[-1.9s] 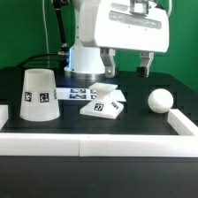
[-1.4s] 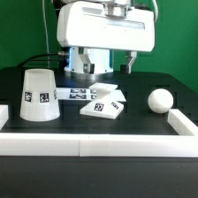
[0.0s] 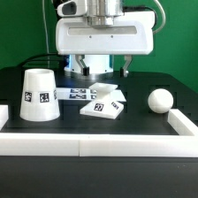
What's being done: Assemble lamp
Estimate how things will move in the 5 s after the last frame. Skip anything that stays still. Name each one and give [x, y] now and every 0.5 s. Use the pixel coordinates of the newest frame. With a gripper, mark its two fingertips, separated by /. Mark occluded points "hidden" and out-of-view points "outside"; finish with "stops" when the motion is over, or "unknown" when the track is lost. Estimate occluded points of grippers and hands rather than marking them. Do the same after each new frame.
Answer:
white lamp base: [102, 103] [102, 103] [102, 103] [102, 103] [104, 103] [104, 103] [106, 107] [113, 115] [117, 119] [133, 124] [156, 126]
gripper: [88, 75]/[120, 76] [86, 78]/[115, 79] [85, 81]/[114, 82] [89, 87]/[117, 89] [93, 89]/[115, 90] [93, 89]/[115, 90] [92, 95]/[117, 94] [102, 103]/[128, 101] [102, 104]/[129, 102] [119, 110]/[147, 107] [148, 114]/[176, 110]

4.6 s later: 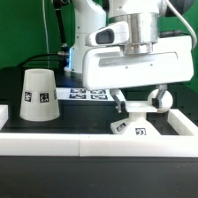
white lamp base: [137, 125] [161, 127] stops
gripper: [123, 111]/[151, 108] [150, 114]/[178, 110] [148, 115]/[181, 110] [142, 99]/[178, 96] [139, 87]/[172, 86] [139, 88]/[171, 87] [140, 87]/[171, 88] [142, 86]/[173, 85] [140, 87]/[171, 86] [142, 88]/[173, 88] [146, 94]/[175, 95]

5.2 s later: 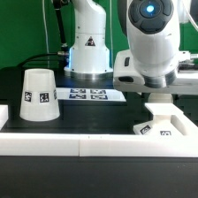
white lamp bulb: [161, 101] [158, 100] [155, 99] [145, 80] [143, 78] [137, 70] [127, 72] [139, 67] [151, 63] [162, 58] [166, 61]
gripper: [146, 96]/[175, 97] [144, 102]/[173, 104] [144, 102]/[168, 103] [133, 86]/[158, 83] [132, 81]/[159, 77] [121, 75]/[150, 67] [112, 73]/[142, 68] [99, 62]/[130, 64] [139, 55]/[172, 51] [145, 56]/[179, 52] [151, 57]/[184, 54]

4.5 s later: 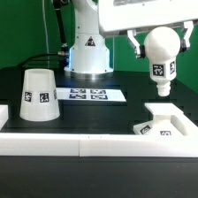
white lamp base: [161, 127] [161, 127] [161, 127] [161, 127] [161, 127] [158, 127] [155, 127] stops
white lamp bulb: [162, 58] [166, 61] [169, 64] [169, 69] [166, 75] [163, 80] [160, 84] stops
gripper: [145, 56]/[179, 52] [151, 57]/[184, 54] [155, 60]/[186, 58] [153, 63]/[184, 62] [151, 69]/[181, 68] [150, 77]/[179, 76] [145, 79]/[175, 79] [142, 79]/[176, 79] [142, 71]/[178, 71] [146, 63]/[183, 63] [144, 72]/[180, 68]

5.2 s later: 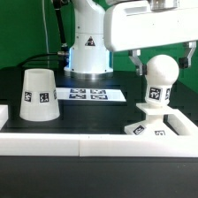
white lamp base: [154, 127] [154, 127] [154, 127] [159, 126] [161, 125] stops
white lamp bulb: [161, 84] [159, 84] [157, 84] [162, 84] [165, 84] [166, 84] stops
gripper: [146, 74]/[181, 69] [141, 79]/[176, 72] [143, 79]/[173, 74] [146, 77]/[178, 74] [149, 76]/[182, 76] [153, 75]/[180, 77] [161, 74]/[176, 80] [161, 74]/[179, 81] [154, 76]/[185, 79] [147, 78]/[186, 76] [151, 78]/[187, 75]

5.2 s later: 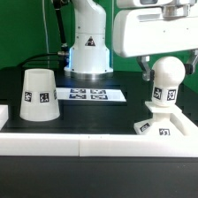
gripper: [152, 79]/[185, 74] [163, 81]/[178, 75] [169, 82]/[170, 76] [168, 82]/[170, 76] [159, 80]/[177, 77] [153, 80]/[179, 78] [148, 78]/[180, 79] [147, 78]/[178, 82] [151, 77]/[177, 82] [158, 78]/[170, 85] [160, 77]/[176, 85]

